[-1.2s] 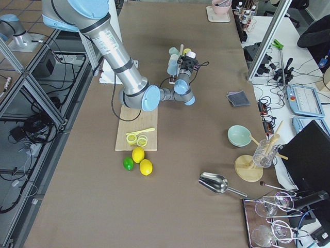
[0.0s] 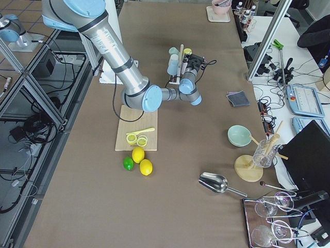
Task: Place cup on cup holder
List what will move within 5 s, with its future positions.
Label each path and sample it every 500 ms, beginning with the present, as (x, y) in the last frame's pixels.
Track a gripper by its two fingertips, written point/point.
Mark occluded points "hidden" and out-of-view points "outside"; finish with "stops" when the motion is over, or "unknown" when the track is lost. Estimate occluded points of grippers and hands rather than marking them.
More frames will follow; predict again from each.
robot's right gripper: (191, 52)/(203, 57) (212, 48)/(224, 55) (229, 59)/(239, 68) (228, 72)/(236, 81) (221, 86)/(226, 96) (216, 110)/(221, 122) (200, 135)/(201, 150) (183, 154)/(181, 172) (177, 160)/(174, 179) stops

